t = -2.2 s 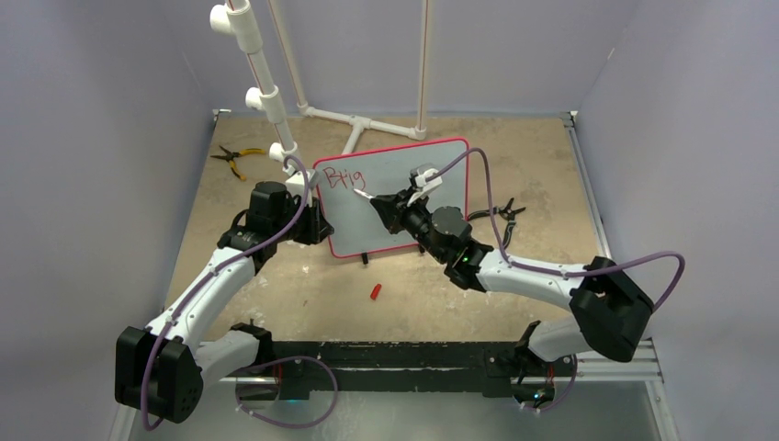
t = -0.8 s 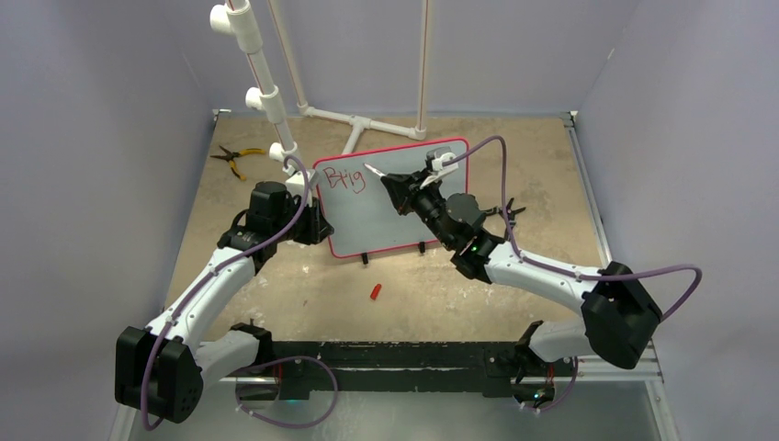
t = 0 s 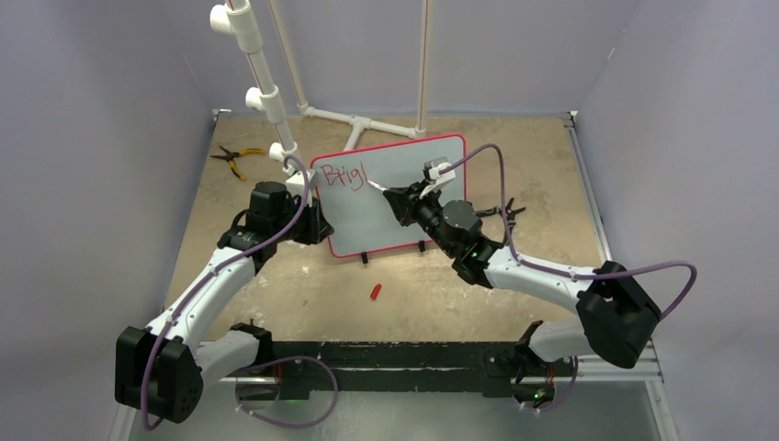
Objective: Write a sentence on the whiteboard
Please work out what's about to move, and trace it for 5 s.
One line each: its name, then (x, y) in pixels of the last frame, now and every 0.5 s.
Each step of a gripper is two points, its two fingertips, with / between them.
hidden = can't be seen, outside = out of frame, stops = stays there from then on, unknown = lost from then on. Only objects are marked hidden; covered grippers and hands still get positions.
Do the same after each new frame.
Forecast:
white marker with red tip: (385, 191) (383, 185) (384, 182) (388, 182) (394, 191) (392, 186) (394, 183) (398, 181) (397, 178) (395, 181) (401, 193)
robot's right gripper: (386, 189)/(389, 188) (385, 184)/(387, 184) (387, 179)/(389, 178) (391, 180)/(393, 180) (395, 189)/(397, 188) (394, 185)/(397, 184) (395, 182)/(397, 181) (401, 178)/(403, 178) (397, 176)/(399, 175) (397, 181)/(399, 180) (402, 191)/(405, 190)

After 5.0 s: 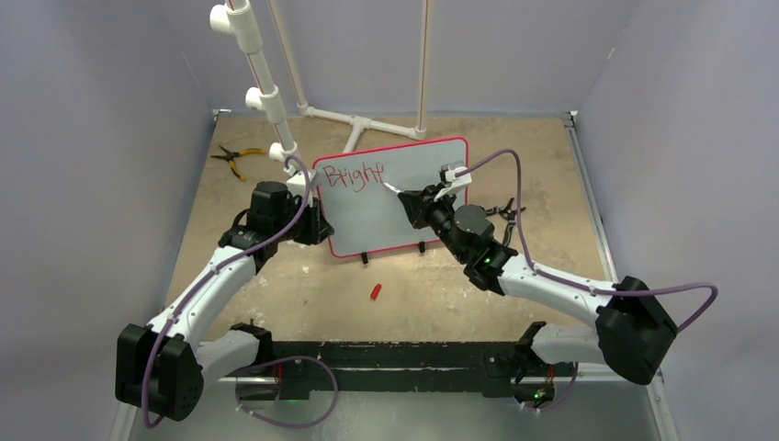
white marker with red tip: (400, 194) (404, 189) (407, 190) (408, 185) (404, 187) (406, 193) (412, 190) (415, 184) (416, 179) (417, 192) (417, 195)
robot's right gripper: (402, 191)/(404, 191) (405, 187)/(408, 187) (408, 187)/(411, 187) (411, 179)/(413, 178) (405, 182)/(407, 182) (406, 193)/(408, 192) (416, 186)/(419, 185) (414, 179)/(416, 179) (417, 178)/(419, 177) (418, 190)/(420, 190) (418, 195)/(420, 195)

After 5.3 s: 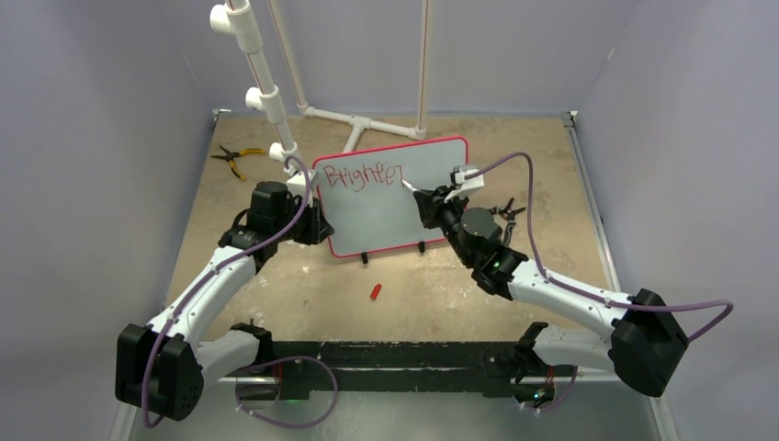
white marker with red tip: (416, 192) (418, 187) (419, 185) (425, 180) (432, 179) (438, 181) (439, 182) (439, 188) (440, 185) (441, 171) (444, 176)
robot's right gripper: (417, 190)/(420, 189) (419, 183)/(422, 183) (420, 183)/(423, 182) (425, 178)/(428, 178) (440, 179)/(442, 179) (442, 179)/(444, 179) (440, 179)/(443, 179) (437, 190)/(439, 189) (442, 186)/(445, 185) (443, 169)/(445, 168) (444, 181)/(447, 181)

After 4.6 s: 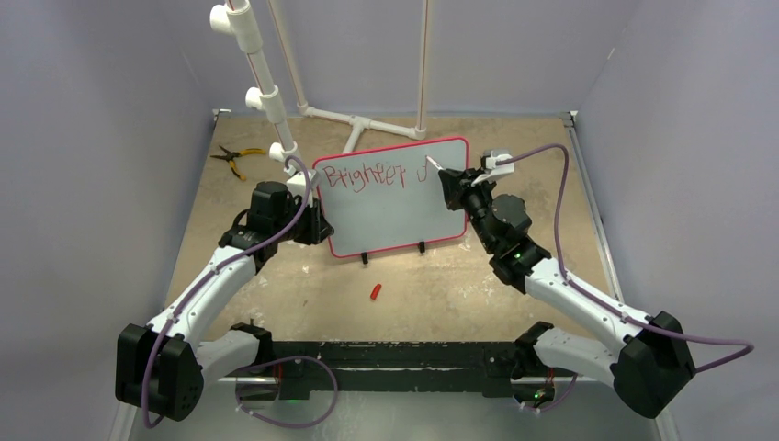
white marker with red tip: (441, 171) (444, 178) (448, 185) (450, 185) (448, 180) (447, 189) (452, 180) (452, 182) (455, 189) (457, 181) (457, 180)
robot's right gripper: (443, 169)/(445, 168) (445, 184)/(447, 184) (450, 189)/(452, 188) (452, 183)/(454, 183) (448, 177)/(450, 176) (448, 188)/(450, 188) (453, 178)/(455, 178) (452, 178)/(455, 178) (455, 187)/(458, 187) (458, 178)/(461, 178) (458, 178)/(460, 178)

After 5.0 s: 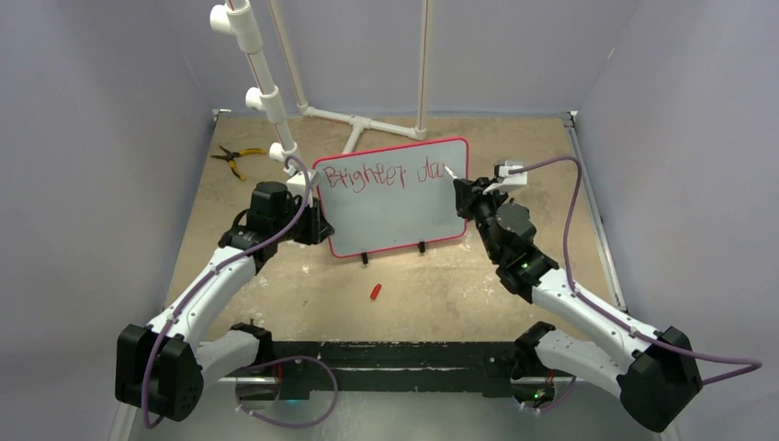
robot's right gripper: (458, 178)/(460, 178) (463, 185)/(465, 185) (466, 174)/(468, 174) (462, 184)/(464, 184) (457, 196)/(459, 196) (466, 176)/(469, 176) (469, 172)/(472, 172) (467, 172)/(469, 172) (468, 180)/(470, 180) stops

